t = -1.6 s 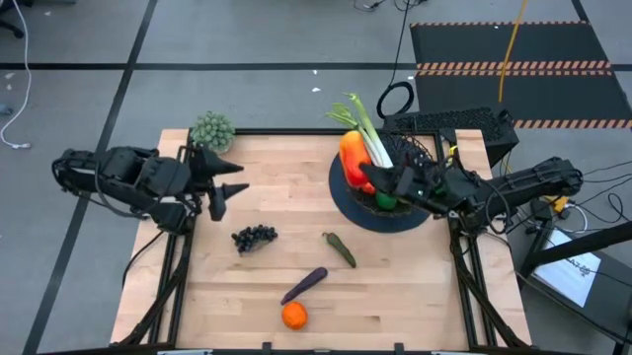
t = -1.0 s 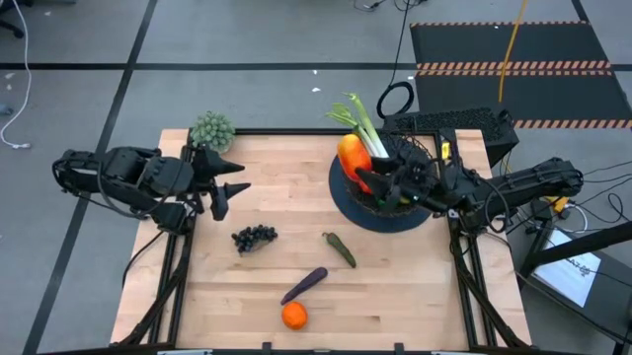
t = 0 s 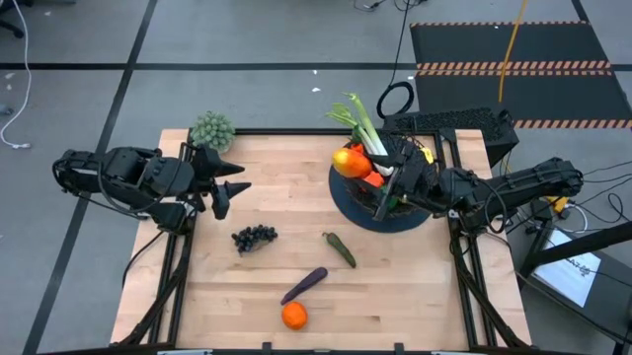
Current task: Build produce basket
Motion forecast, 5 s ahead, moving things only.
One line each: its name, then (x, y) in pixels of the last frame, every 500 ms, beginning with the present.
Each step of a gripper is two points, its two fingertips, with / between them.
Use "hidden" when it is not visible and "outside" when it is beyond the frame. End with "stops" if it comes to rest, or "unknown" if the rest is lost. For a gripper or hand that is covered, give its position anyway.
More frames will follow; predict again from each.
red and yellow mango: (352, 163) (352, 162) (353, 160) (365, 157) (388, 156) (396, 161) stops
robot's left gripper: (246, 169)/(252, 184) (246, 170)/(253, 184) (246, 170)/(253, 184) (247, 175)/(253, 189) (245, 170)/(252, 184) (246, 148)/(256, 162) (260, 148)/(269, 162) (255, 181)/(261, 194) (248, 221)/(251, 236) (271, 261)/(271, 279) (303, 268)/(306, 286)
robot's right gripper: (354, 175)/(363, 156) (356, 172)/(361, 159) (358, 167)/(358, 165) (359, 165)/(365, 165) (392, 156)/(403, 161) (393, 160)/(402, 170) (389, 155)/(401, 166) (387, 137)/(385, 140) (360, 207)/(362, 202) (349, 250)/(353, 232) (370, 261)/(369, 246)

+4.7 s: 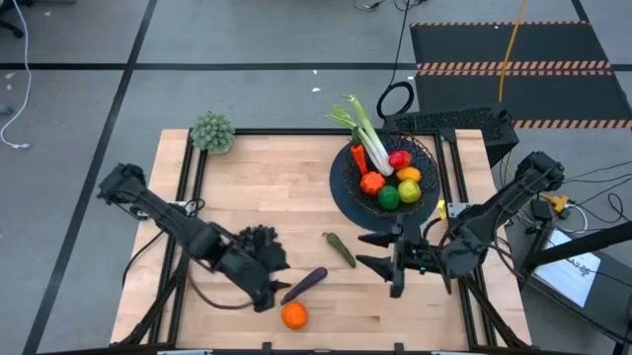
purple eggplant: (306, 283) (306, 282) (307, 280) (307, 279) (315, 243) (295, 194) (274, 174) (274, 172) (275, 167) (276, 161) (278, 158)
robot's left gripper: (289, 268)/(289, 285) (305, 269)/(310, 291) (305, 269)/(310, 286) (308, 268)/(311, 277) (317, 241)/(321, 249) (301, 192)/(305, 198) (281, 172)/(282, 170) (280, 172)/(281, 170) (280, 162)/(282, 164) (280, 156)/(282, 166) (280, 154)/(282, 168)
robot's right gripper: (357, 255)/(359, 238) (376, 258)/(375, 244) (382, 255)/(381, 242) (385, 249)/(384, 236) (384, 242)/(383, 229) (384, 242)/(383, 229) (384, 242)/(383, 229) (384, 242)/(383, 229) (384, 242)/(383, 229) (381, 231)/(382, 222) (377, 221)/(379, 216)

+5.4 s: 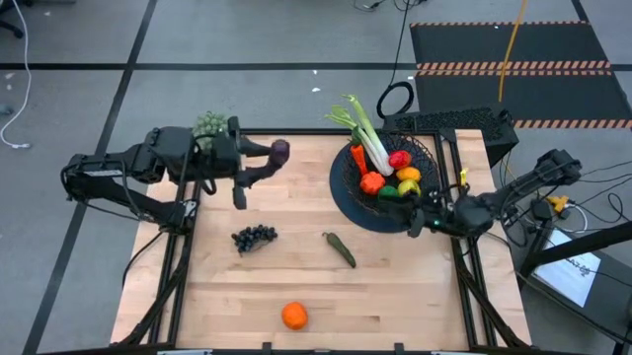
purple eggplant: (278, 155) (318, 149) (348, 156) (360, 166) (368, 170) (371, 172) (372, 168) (371, 172) (366, 189) stops
robot's left gripper: (281, 152)/(283, 166) (319, 140)/(321, 152) (359, 152)/(361, 162) (368, 163)/(371, 172) (361, 166)/(365, 178) (304, 162)/(311, 175) (301, 168)/(307, 176) (303, 175)/(306, 183) (303, 175)/(306, 183) (301, 187)/(304, 195) (290, 210)/(293, 219)
robot's right gripper: (378, 203)/(378, 198) (383, 175)/(386, 164) (377, 185)/(380, 165) (361, 188)/(363, 174) (367, 183)/(368, 179) (375, 183)/(377, 178) (373, 177)/(376, 173) (372, 180)/(375, 178) (371, 190)/(375, 188) (369, 183)/(375, 179) (369, 187)/(370, 183)

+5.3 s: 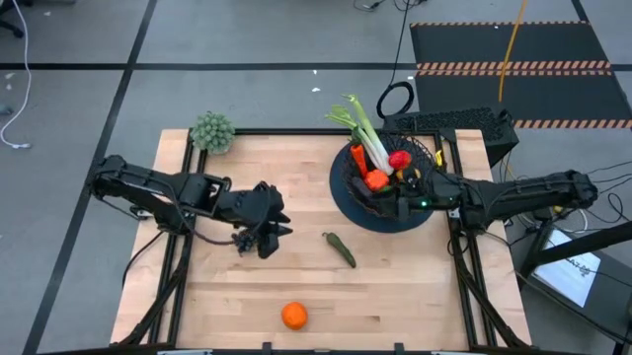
orange: (294, 316) (294, 316) (294, 316) (294, 316) (295, 315) (299, 307) (306, 283) (308, 231) (313, 219) (317, 207) (319, 197)
robot's left gripper: (291, 220)/(293, 230) (292, 248)/(294, 266) (295, 296)/(290, 322) (300, 309)/(292, 339) (300, 302)/(290, 331) (302, 302)/(294, 325) (309, 275)/(308, 300) (304, 222)/(315, 236) (315, 220)/(325, 220) (317, 203)/(326, 213) (321, 185)/(324, 211)
robot's right gripper: (369, 201)/(370, 196) (371, 218)/(371, 212) (377, 237)/(375, 231) (384, 254)/(380, 247) (391, 266)/(386, 258) (388, 262)/(384, 254) (376, 229)/(374, 223) (371, 208)/(371, 204) (372, 196)/(372, 193) (373, 192)/(373, 190) (372, 179)/(374, 176)

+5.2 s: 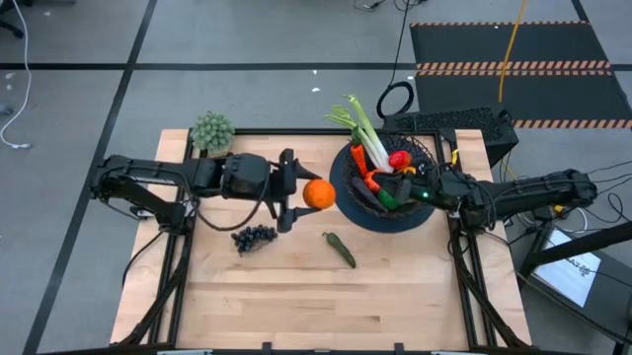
orange: (319, 194) (316, 197) (318, 204) (325, 215) (331, 220) (335, 223) (339, 225) (343, 227) (373, 206) (397, 177) (394, 177)
robot's left gripper: (322, 180)/(322, 209) (321, 182)/(318, 211) (317, 187)/(320, 212) (325, 211)/(331, 228) (329, 212)/(337, 226) (332, 216)/(340, 230) (333, 211)/(344, 221) (335, 193)/(348, 202) (332, 194)/(345, 203) (330, 201)/(345, 211) (328, 210)/(344, 221)
robot's right gripper: (372, 176)/(374, 173) (372, 175)/(374, 173) (369, 190)/(370, 181) (345, 216)/(343, 195) (341, 233)/(334, 202) (335, 239)/(325, 209) (334, 236)/(326, 211) (342, 241)/(334, 216) (370, 220)/(367, 197) (391, 189)/(400, 170) (387, 186)/(396, 169)

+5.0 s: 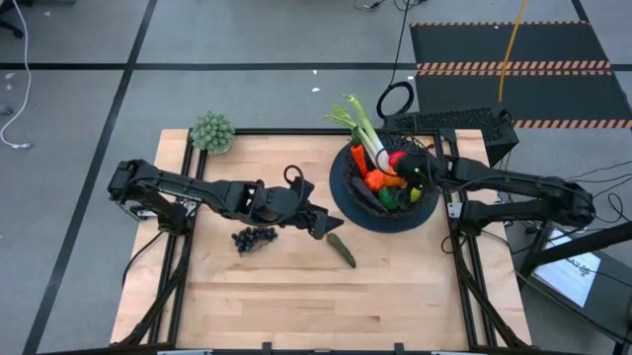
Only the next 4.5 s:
robot's left gripper: (328, 210)/(344, 221) (328, 210)/(344, 220) (326, 208)/(342, 220) (301, 202)/(315, 218) (282, 200)/(291, 222) (269, 215)/(278, 237) (271, 226)/(281, 250) stops
robot's right gripper: (387, 186)/(396, 169) (390, 180)/(405, 162) (387, 188)/(400, 178) (371, 211)/(375, 199) (340, 238)/(348, 218) (330, 260)/(340, 238) (334, 263)/(344, 242) (336, 253)/(344, 239) (337, 252)/(344, 242) (335, 252)/(338, 247)

